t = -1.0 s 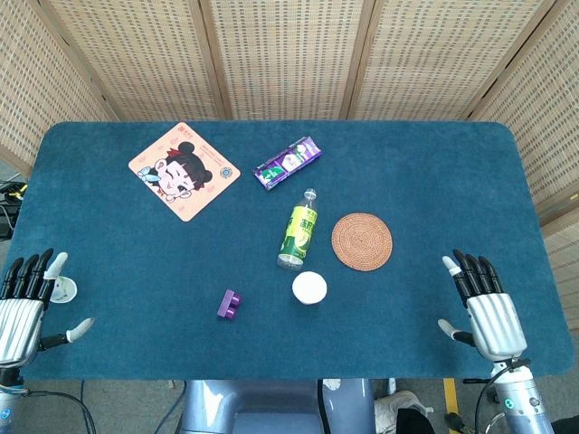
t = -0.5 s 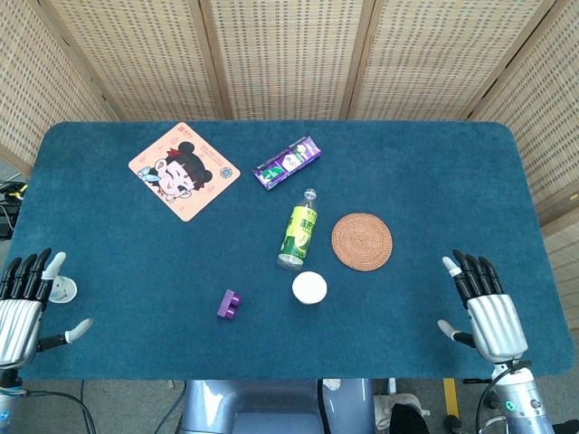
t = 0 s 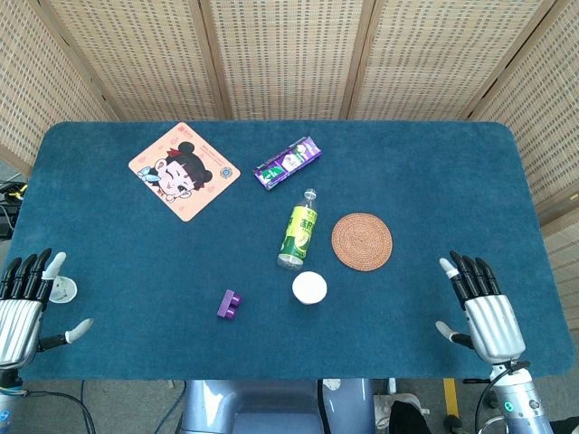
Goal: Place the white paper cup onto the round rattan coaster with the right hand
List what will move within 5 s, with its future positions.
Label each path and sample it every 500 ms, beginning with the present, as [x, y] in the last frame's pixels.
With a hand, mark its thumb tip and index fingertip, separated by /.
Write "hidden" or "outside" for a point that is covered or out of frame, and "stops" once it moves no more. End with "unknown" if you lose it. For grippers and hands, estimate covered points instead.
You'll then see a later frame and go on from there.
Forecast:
white paper cup: [309, 288] [309, 288] [309, 288] [309, 288] [309, 288] [310, 291] [311, 300] [338, 278] [369, 257] [365, 241] [366, 231]
left robot hand: [91, 320]/[63, 253] [89, 319]/[61, 252] [85, 318]/[56, 251] [83, 316]/[54, 250] [84, 316]/[55, 250] [85, 315]/[57, 250] [84, 315]/[56, 250] [83, 315]/[55, 250] [82, 314]/[52, 249] [83, 311]/[52, 248] [85, 310]/[54, 248]
right robot hand: [437, 323]/[441, 259] [403, 321]/[396, 264] [347, 320]/[328, 270] [320, 316]/[299, 268] [320, 311]/[302, 266] [322, 311]/[304, 271] [322, 314]/[305, 279] [349, 293]/[334, 258] [378, 272]/[367, 237] [374, 255]/[364, 221] [374, 246]/[367, 213]

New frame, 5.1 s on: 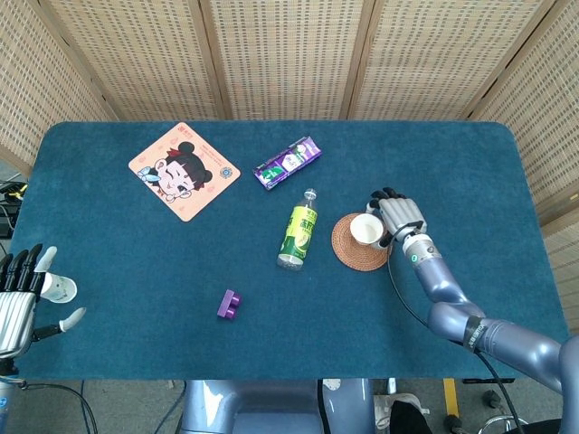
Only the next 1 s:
right robot hand: [375, 245]/[368, 212] [384, 248]/[375, 196] [418, 256]/[417, 193]

